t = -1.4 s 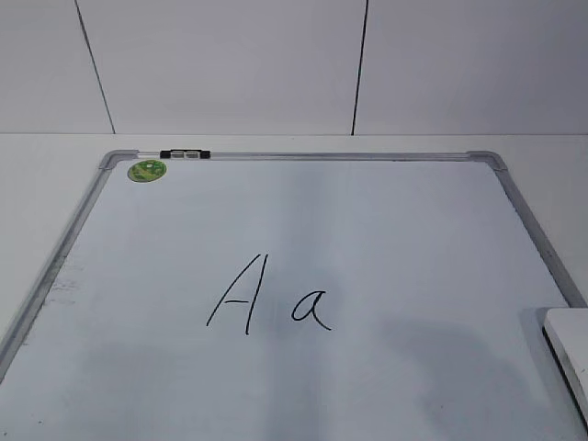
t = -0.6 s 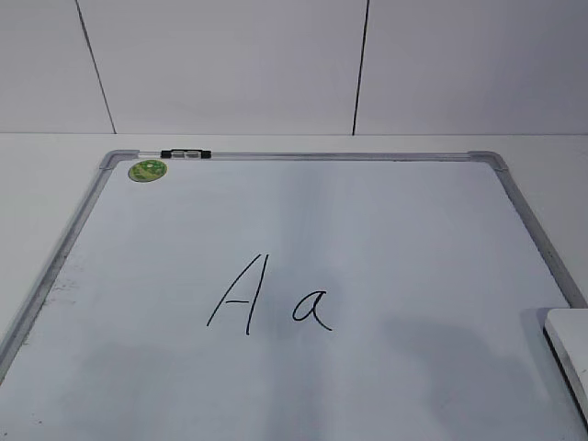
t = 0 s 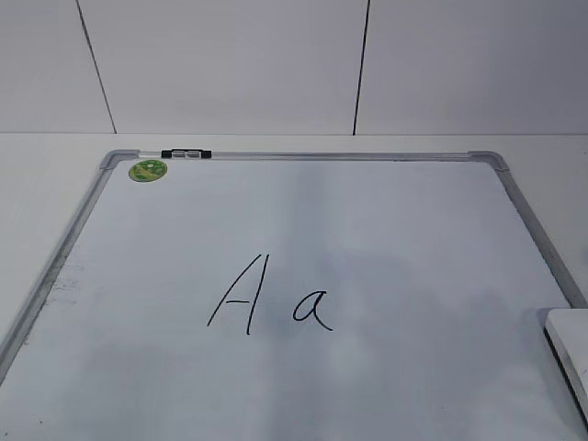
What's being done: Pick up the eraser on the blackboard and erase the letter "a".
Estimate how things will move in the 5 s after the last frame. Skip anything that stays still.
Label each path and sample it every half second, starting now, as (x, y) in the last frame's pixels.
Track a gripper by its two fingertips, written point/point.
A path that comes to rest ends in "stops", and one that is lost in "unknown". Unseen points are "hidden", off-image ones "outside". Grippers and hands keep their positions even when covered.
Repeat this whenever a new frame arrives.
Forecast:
right gripper: outside outside outside outside outside outside (586, 386)/(586, 380) (584, 390)/(586, 385) (579, 393)/(586, 388) (575, 390)/(586, 386) (574, 394)/(586, 389)

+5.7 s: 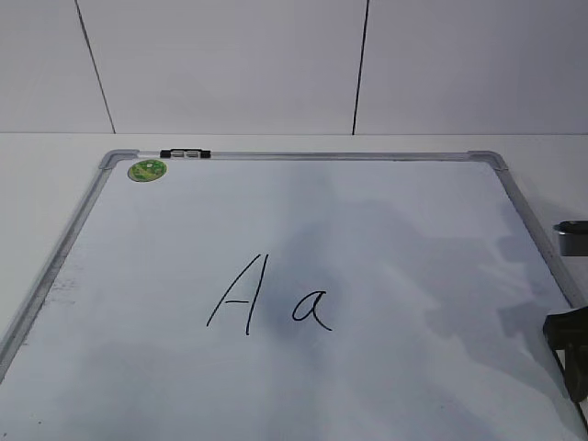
white eraser: (586, 367) (586, 367) (586, 367) (586, 363) (586, 315) (541, 283) (486, 265) (448, 288) (443, 295) stops
right gripper: (574, 402)/(586, 396) (574, 402)/(586, 396) (574, 402)/(586, 396) (572, 394)/(586, 387) (575, 342)/(586, 334) (520, 310)/(565, 298) (458, 292)/(535, 274) (421, 315)/(491, 285) (419, 323)/(488, 292) stops

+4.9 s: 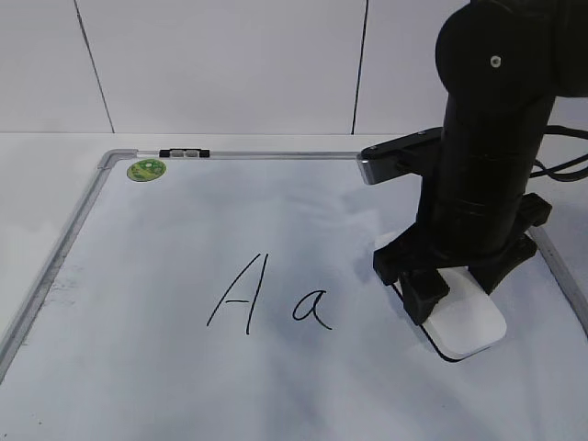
white eraser: (442, 297) (442, 297) (442, 297) (442, 297) (442, 297) (441, 297) (423, 292) (391, 285) (364, 273) (362, 281) (354, 289)
left gripper: outside (31, 262)/(2, 264) (42, 278)/(10, 281) (46, 282)/(15, 285) (47, 285)/(28, 287) (46, 286)/(35, 286) stops
right gripper: (418, 325)/(488, 294) (418, 325)/(488, 294) (418, 325)/(488, 294) (418, 325)/(488, 294) (418, 325)/(488, 294) (417, 325)/(487, 294) (401, 320)/(468, 291) (372, 314)/(434, 285) (346, 298)/(406, 273) (344, 308)/(403, 282) (337, 317)/(394, 289)

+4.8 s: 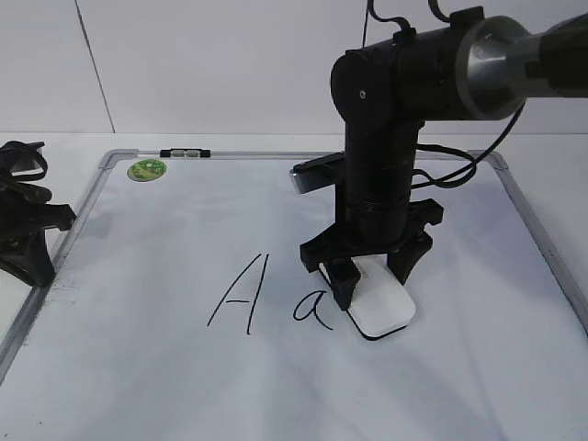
white eraser: (362, 283) (342, 299) (324, 312) (327, 310) (330, 308) (351, 292) (353, 291) (350, 297) (330, 321) (323, 329) (345, 307)
right gripper: (345, 311)/(402, 285) (325, 327)/(381, 296) (308, 344)/(365, 307) (310, 341)/(367, 305) (312, 338)/(370, 303) (334, 319)/(392, 290) (335, 318)/(393, 290) (333, 326)/(391, 294) (313, 353)/(371, 315) (306, 362)/(364, 322) (326, 336)/(386, 305)

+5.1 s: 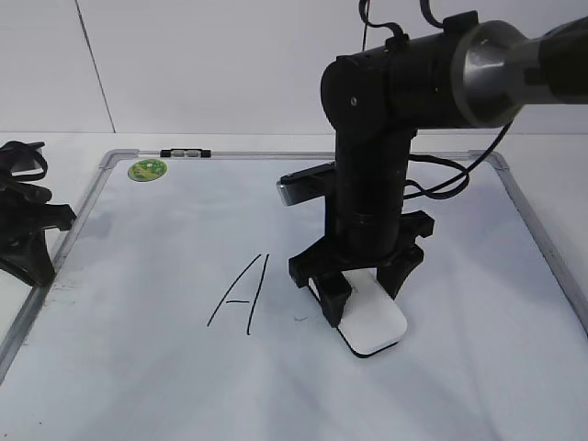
white eraser: (353, 300) (379, 232) (430, 159) (509, 103) (549, 98) (546, 148) (543, 198) (535, 227) (539, 235) (542, 241) (540, 241)
right gripper: (334, 327)/(393, 300) (355, 258)/(419, 231) (400, 185)/(472, 162) (474, 129)/(548, 115) (512, 122)/(586, 113) (513, 167)/(586, 160) (513, 212)/(586, 208) (506, 239)/(576, 236) (511, 247)/(580, 245) (514, 253)/(582, 251) (512, 253)/(581, 252)

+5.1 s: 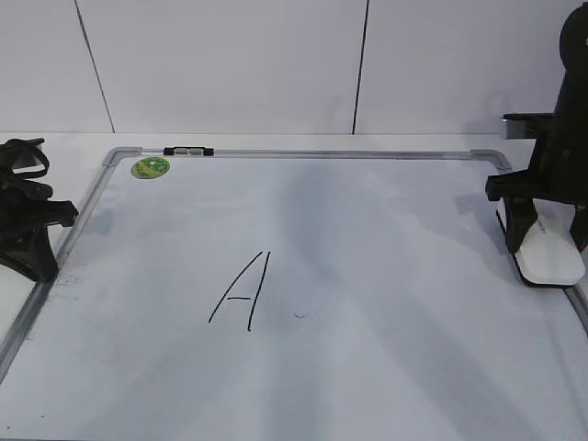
white eraser: (540, 241) (531, 250) stops
right gripper: (512, 254)/(581, 252) (504, 262)/(570, 262) (503, 263)/(570, 263) (494, 227)/(555, 232) (484, 191)/(541, 200) (474, 155)/(527, 169) outside outside outside outside outside

